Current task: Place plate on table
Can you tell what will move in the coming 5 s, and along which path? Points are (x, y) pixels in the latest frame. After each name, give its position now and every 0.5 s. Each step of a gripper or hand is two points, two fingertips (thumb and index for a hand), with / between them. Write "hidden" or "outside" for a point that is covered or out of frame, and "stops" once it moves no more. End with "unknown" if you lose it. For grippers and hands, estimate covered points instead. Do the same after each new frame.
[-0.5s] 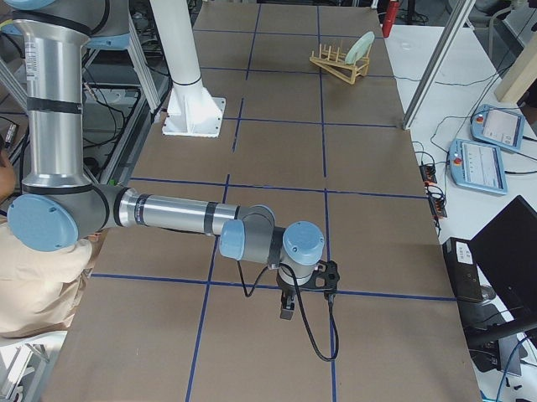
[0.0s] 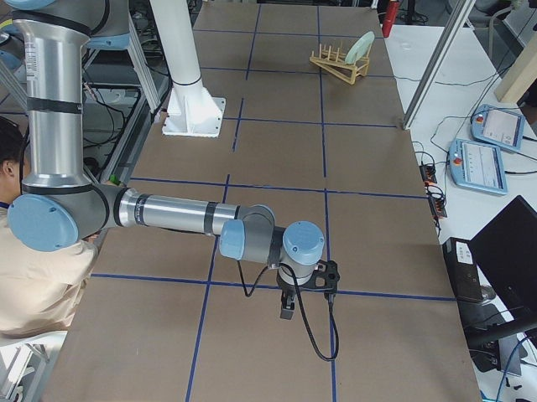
pale green plate: (360, 48) (360, 48) (360, 48) (360, 48) (360, 48) (360, 48) (360, 48) (360, 48) (360, 48) (363, 42) (368, 33)
green-handled tool: (112, 180) hidden hidden hidden (99, 180) (100, 178) (102, 174) (98, 165) (91, 151) (92, 147) (93, 151)
human hand: outside outside outside outside (102, 181)/(101, 174) (103, 181)/(103, 175) (103, 180)/(106, 177) (101, 175)/(107, 173) (95, 162)/(102, 162) (89, 157)/(96, 157) (91, 162)/(98, 162)
robot's left gripper: outside outside outside outside (341, 5)/(342, 5) (356, 13)/(363, 9) (360, 30)/(371, 24) (358, 40)/(369, 34) (363, 41)/(370, 38) (369, 39)/(369, 39) (376, 25)/(377, 25)

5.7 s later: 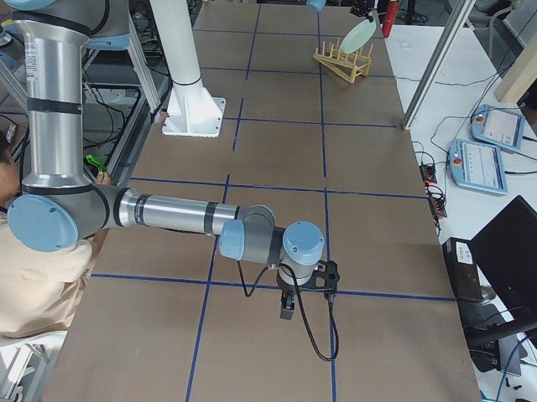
pale green plate: (358, 36) (315, 70) (303, 78) (294, 85) (285, 91) stops
green-handled tool: (96, 163) (97, 172) (98, 174) (99, 175) stops
robot's left gripper: (364, 33)/(364, 33) (325, 73)/(325, 73) (299, 97)/(299, 97) (293, 100)/(295, 102) (294, 77)/(302, 88) (317, 35)/(320, 43) outside/(318, 5) outside outside outside outside

